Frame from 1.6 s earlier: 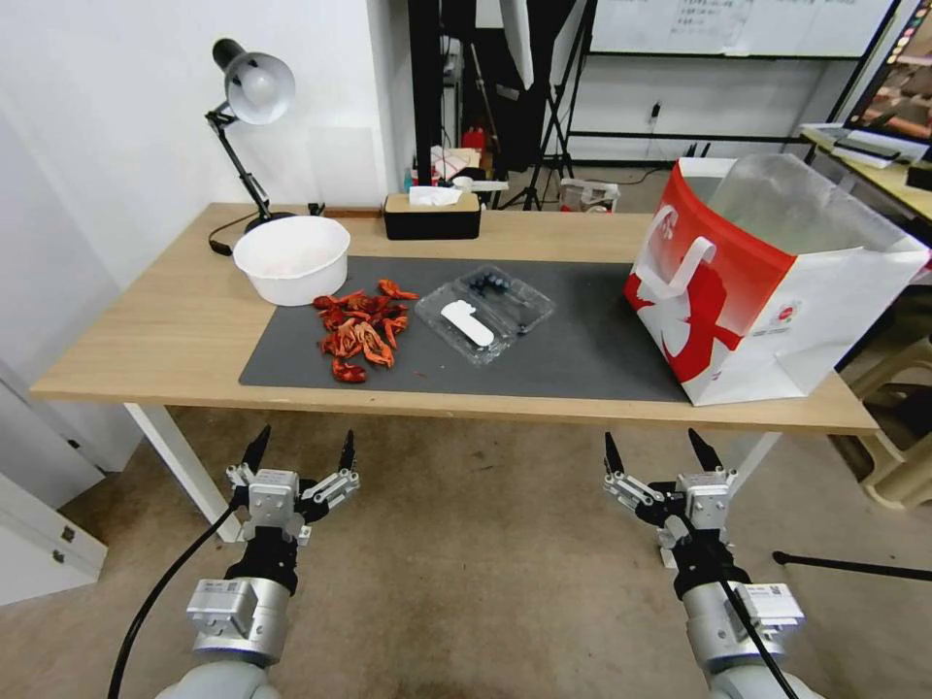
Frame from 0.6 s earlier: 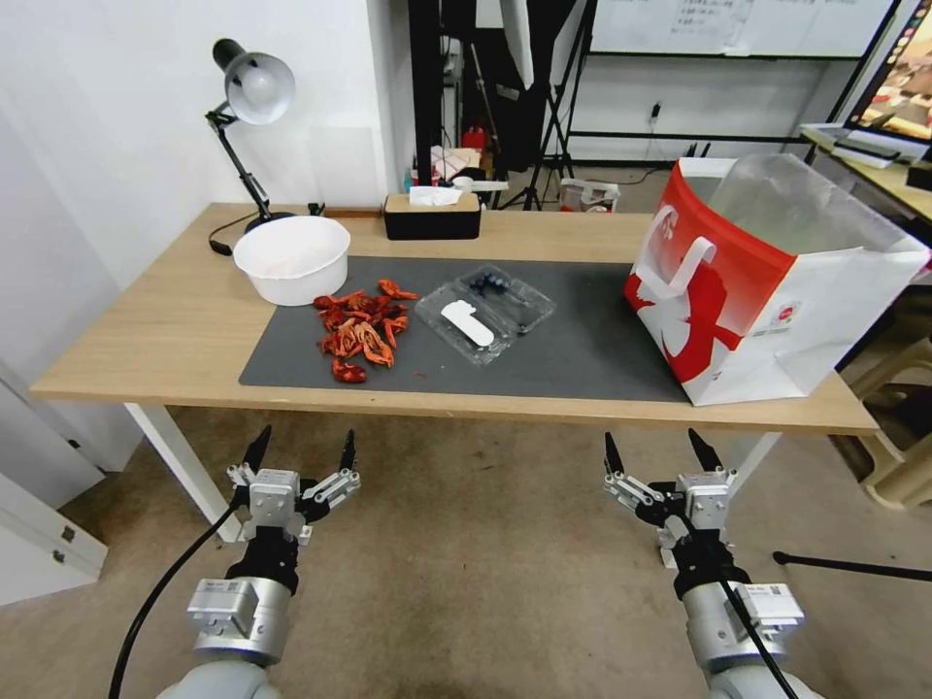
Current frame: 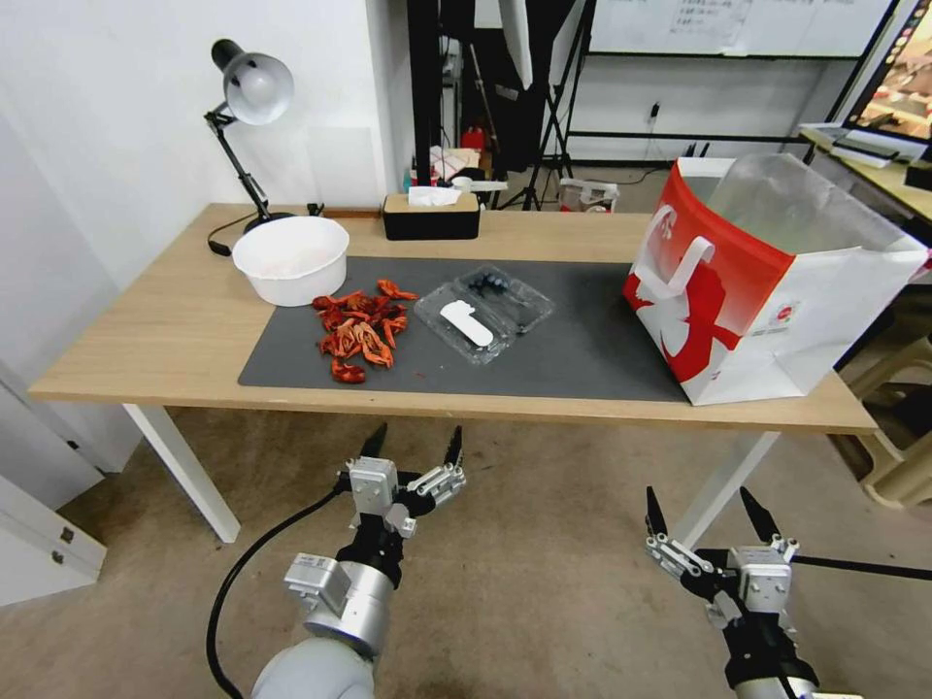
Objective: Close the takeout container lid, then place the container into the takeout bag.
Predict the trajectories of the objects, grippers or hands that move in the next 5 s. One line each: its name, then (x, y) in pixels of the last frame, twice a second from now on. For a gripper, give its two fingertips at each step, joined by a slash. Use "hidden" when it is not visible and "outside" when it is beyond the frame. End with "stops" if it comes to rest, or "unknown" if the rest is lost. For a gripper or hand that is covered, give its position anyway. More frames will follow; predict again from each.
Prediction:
robot's left gripper: (390, 426)/(460, 429) (387, 431)/(457, 434) (374, 435)/(445, 435) (367, 437)/(438, 439) (363, 438)/(432, 440) (355, 434)/(423, 437) (354, 438)/(422, 440) (349, 442)/(416, 443) (346, 445)/(412, 446) stops
robot's right gripper: (741, 489)/(651, 488) (747, 483)/(656, 482) (740, 483)/(652, 481) (707, 465)/(630, 465) (667, 414)/(598, 422) (651, 345)/(588, 356) (605, 300)/(549, 311) (588, 282)/(535, 300) (577, 275)/(527, 294) (578, 282)/(529, 300) (578, 285)/(531, 303)

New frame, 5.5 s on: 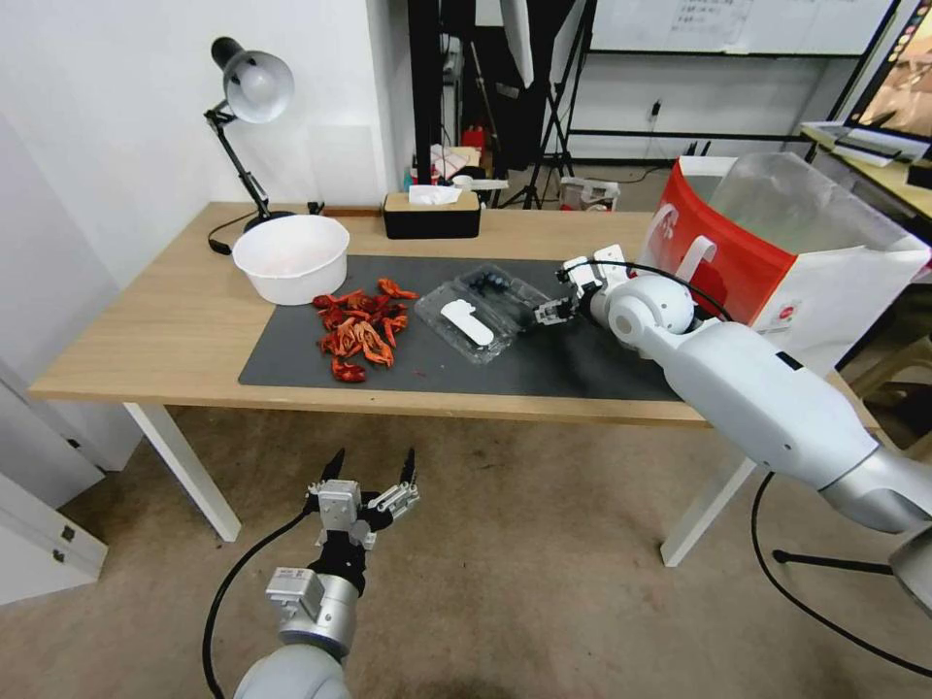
clear plastic takeout container: (485, 313) (489, 315) (496, 316) (502, 315) (507, 309) (515, 301) stops
robot's right gripper: (582, 290)/(535, 307) (591, 294)/(543, 311) (602, 296)/(551, 314) (605, 303)/(554, 320) (605, 313)/(553, 330) (592, 315)/(540, 332) (592, 315)/(540, 331) (609, 288)/(553, 302) (659, 288)/(596, 293) (710, 359)/(641, 361) (734, 445)/(658, 442)

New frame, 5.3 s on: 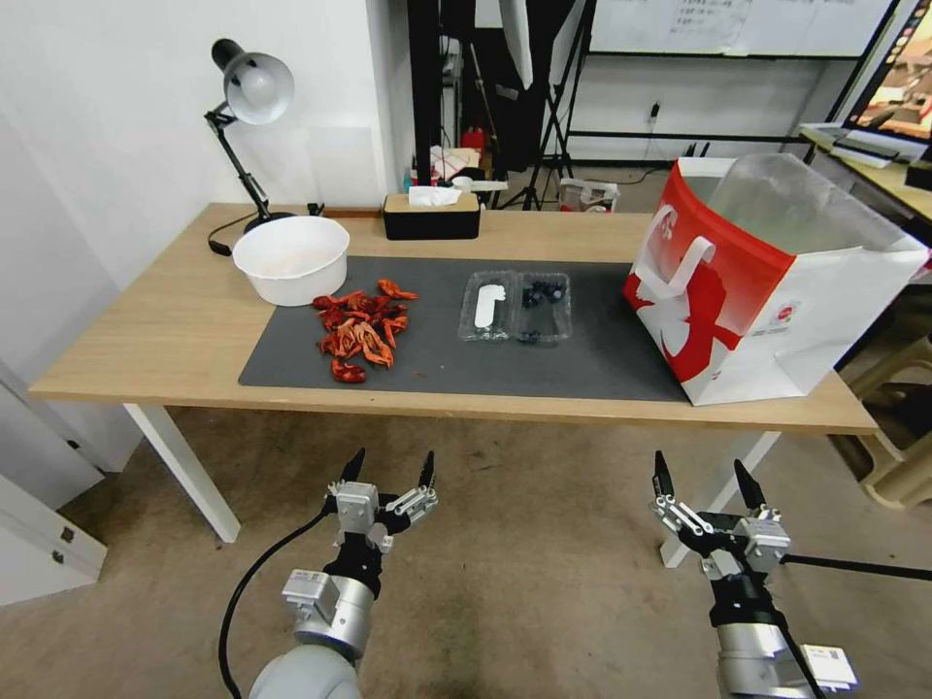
robot's left gripper: (367, 450)/(432, 453) (372, 438)/(436, 440) (401, 403)/(450, 381) (469, 366)/(506, 330) (504, 337)/(543, 298) (511, 344)/(548, 305) (506, 342)/(543, 303) (502, 343)/(538, 304) (492, 339)/(525, 299) (492, 327)/(522, 286) (499, 309)/(534, 273)
robot's right gripper: (736, 461)/(660, 453) (732, 461)/(656, 453) (701, 447)/(629, 444) (695, 455)/(622, 453) (694, 459)/(620, 456) (690, 458)/(616, 455) (692, 458)/(618, 455) (693, 458)/(619, 455) (687, 460)/(614, 458) (680, 463)/(607, 461) (677, 464)/(604, 463)

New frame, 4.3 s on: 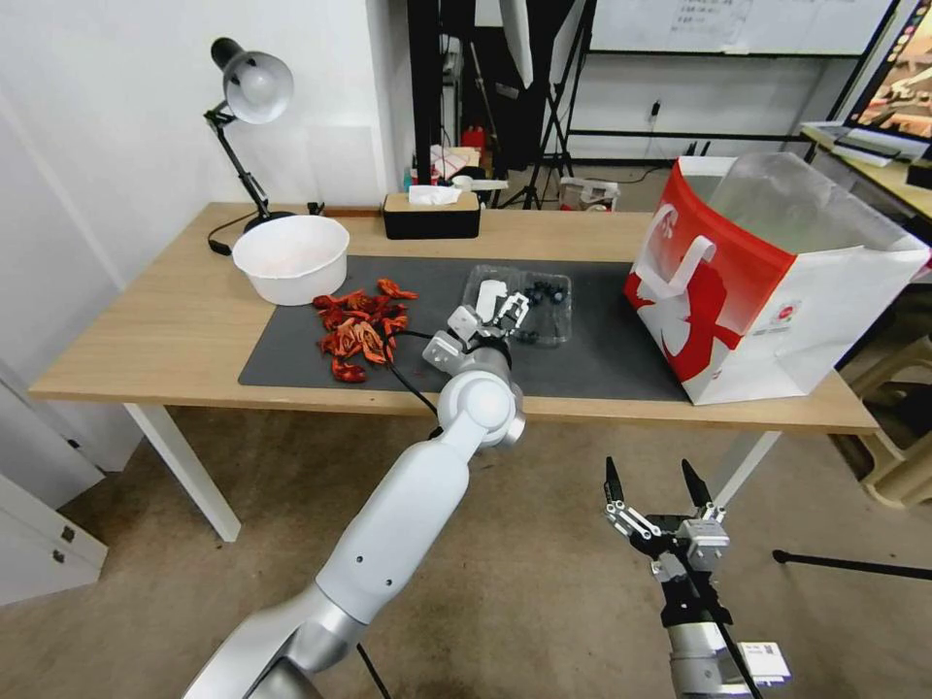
clear plastic takeout container: (515, 306) (526, 302) (537, 298) (548, 294) stops
robot's left gripper: (490, 333)/(520, 291) (497, 315)/(529, 276) (512, 293)/(551, 262) (537, 289)/(583, 267) (557, 304)/(604, 286) (555, 319)/(595, 286) (559, 316)/(582, 295) (561, 308)/(563, 306) (561, 311)/(561, 311) stops
robot's right gripper: (683, 461)/(610, 459) (678, 464)/(605, 463) (677, 464)/(604, 463) (681, 464)/(607, 463) (684, 463)/(610, 461) (685, 460)/(610, 459) (683, 440)/(614, 436) (673, 378)/(647, 346) (639, 353)/(624, 313) (623, 337)/(603, 295) (615, 325)/(585, 288)

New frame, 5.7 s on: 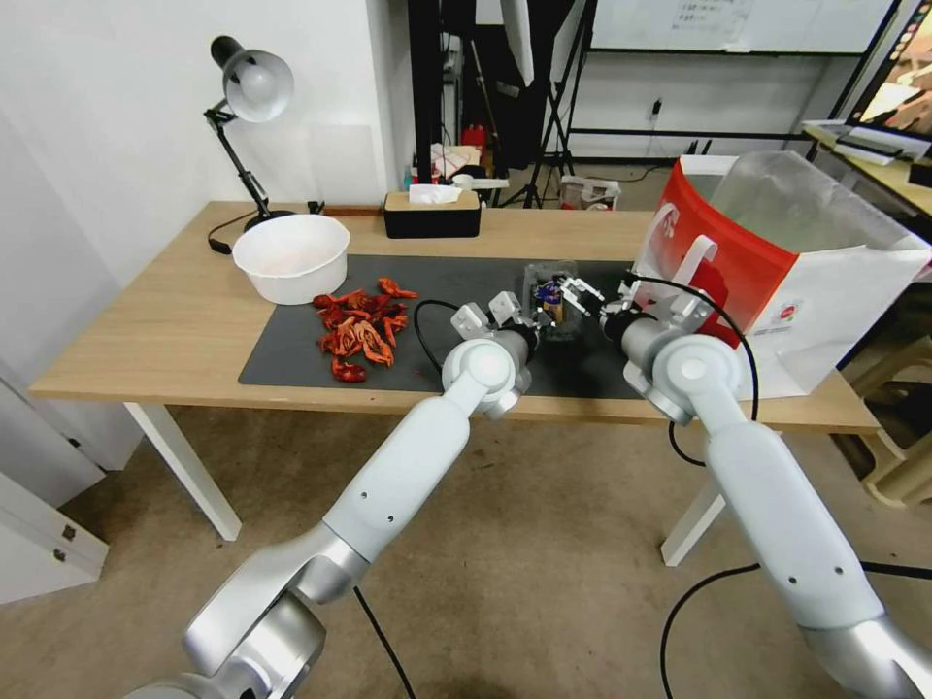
red and white takeout bag: (767, 277) (767, 277) (767, 277) (767, 277) (767, 277) (767, 277) (765, 276) (763, 275) (753, 273) stops
robot's right gripper: (591, 305)/(556, 275) (590, 297)/(551, 269) (589, 315)/(547, 292) (584, 320)/(542, 298) (581, 320)/(540, 297) (574, 321)/(536, 297) (569, 320)/(531, 295) (566, 319)/(528, 294) (559, 320)/(529, 300) (547, 317)/(537, 311) (549, 316)/(549, 316)

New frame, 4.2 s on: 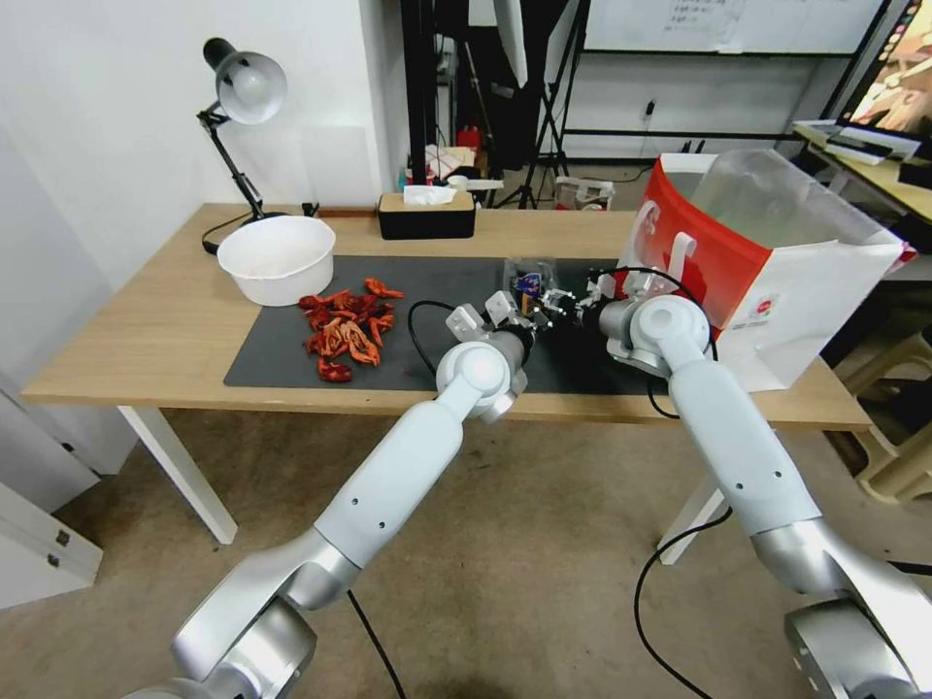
clear plastic takeout container: (530, 294) (535, 295) (539, 296) (540, 294) (535, 287) (537, 263) (591, 167) (731, 92) (785, 138) hidden hidden
robot's left gripper: (552, 312)/(552, 312) (551, 314)/(552, 314) (551, 312)/(551, 312) (539, 304)/(539, 304) (487, 291)/(487, 291) (405, 320)/(436, 313) (355, 361)/(412, 357) (348, 381)/(409, 380) (349, 387)/(410, 387) (348, 386)/(408, 387) (339, 387)/(400, 387)
robot's right gripper: (554, 320)/(533, 306) (545, 316)/(541, 314) (552, 316)/(552, 316) (560, 310)/(560, 310) (556, 301)/(555, 301) (547, 274)/(547, 274) (582, 207)/(582, 207) (823, 102)/(822, 102) (814, 168)/(800, 169) (805, 177)/(746, 178) (775, 217)/(694, 229)

